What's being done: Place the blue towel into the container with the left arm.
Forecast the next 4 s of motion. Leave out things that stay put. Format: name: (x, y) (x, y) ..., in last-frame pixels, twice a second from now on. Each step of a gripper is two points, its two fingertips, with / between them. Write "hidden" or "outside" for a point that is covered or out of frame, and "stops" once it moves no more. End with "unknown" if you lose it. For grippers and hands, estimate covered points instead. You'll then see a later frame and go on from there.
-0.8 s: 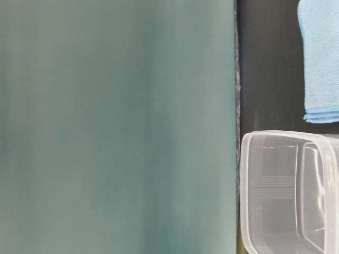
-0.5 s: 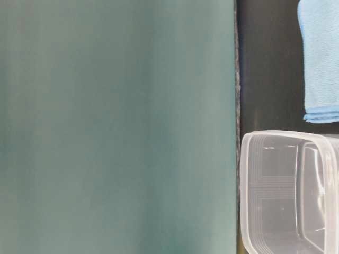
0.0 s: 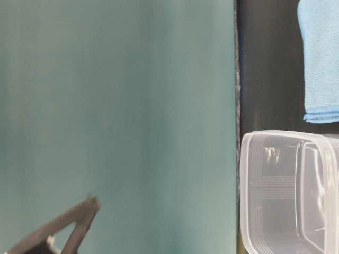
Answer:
folded blue towel: (324, 59) (324, 59) (324, 59) (324, 59) (305, 64) (210, 85) (116, 108) (153, 178) (169, 191)
black robot gripper: (97, 199)/(94, 199) (146, 125)/(142, 128) (214, 61)/(210, 66) (335, 43)/(331, 48) (317, 50)/(316, 58) (204, 86)/(202, 92) (93, 124)/(89, 127) (130, 191)/(126, 193) (147, 203)/(143, 205)

